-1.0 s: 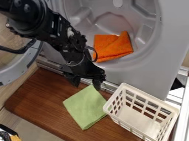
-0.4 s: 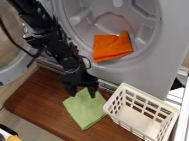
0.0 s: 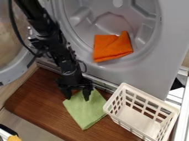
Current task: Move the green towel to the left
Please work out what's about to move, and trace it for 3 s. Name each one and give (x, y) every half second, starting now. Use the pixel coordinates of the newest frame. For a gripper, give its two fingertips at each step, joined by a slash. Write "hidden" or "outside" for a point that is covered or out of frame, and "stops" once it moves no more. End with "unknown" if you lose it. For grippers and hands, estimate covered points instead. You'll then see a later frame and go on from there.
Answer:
green towel: (86, 107) (86, 107) (86, 107) (80, 105) (71, 102) (63, 100) (61, 99)
black robot gripper: (69, 99)/(87, 101) (80, 101)/(99, 106) (82, 107)/(101, 113) (76, 107)/(94, 112) (65, 104)/(83, 107) (57, 101)/(75, 103) (56, 100)/(74, 103)

